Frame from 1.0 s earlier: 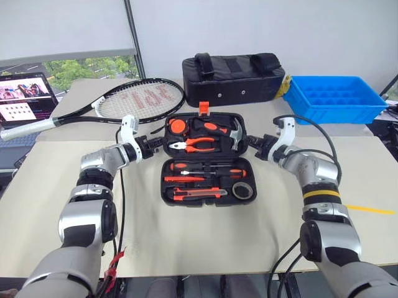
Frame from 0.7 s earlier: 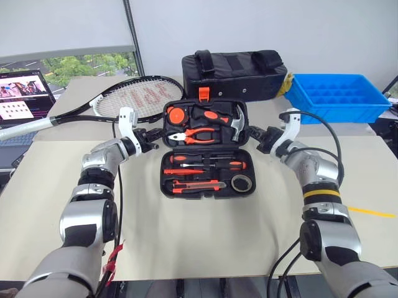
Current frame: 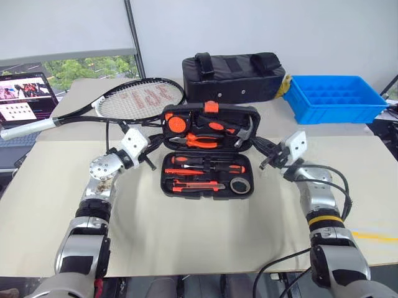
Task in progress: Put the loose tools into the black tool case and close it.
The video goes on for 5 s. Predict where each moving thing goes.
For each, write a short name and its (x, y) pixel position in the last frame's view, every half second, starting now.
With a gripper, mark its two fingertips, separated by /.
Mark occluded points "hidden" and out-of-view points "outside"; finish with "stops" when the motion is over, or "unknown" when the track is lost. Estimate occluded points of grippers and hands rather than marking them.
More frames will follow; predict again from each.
black tool case with orange latch: (209, 153) (208, 171) (210, 173) (206, 166) (206, 156) (208, 154) stops
left gripper: (168, 136)/(165, 134) (164, 165)/(160, 155) (137, 167)/(132, 154) (182, 133)/(175, 120) (194, 145)/(188, 133) (200, 157)/(194, 146) (201, 160)/(197, 150) stops
right gripper: (249, 139)/(253, 137) (257, 168)/(262, 154) (274, 215)/(277, 196) (224, 202)/(230, 187) (225, 181)/(234, 168) (220, 177)/(231, 167) (213, 176)/(226, 168) (215, 174)/(223, 169) (214, 174)/(224, 168) (212, 175)/(224, 168) (216, 173)/(227, 167)

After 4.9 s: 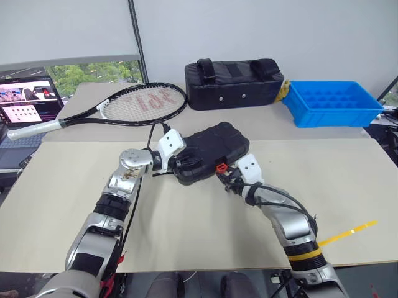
left gripper: (202, 160)/(197, 150) (203, 161)/(198, 151) (205, 163)/(200, 153) (205, 163)/(200, 154) (205, 163)/(200, 155) (205, 163)/(200, 155) (207, 165)/(202, 156) (206, 165)/(201, 156) (205, 165)/(200, 156) (205, 165)/(199, 156) (203, 170)/(198, 160)

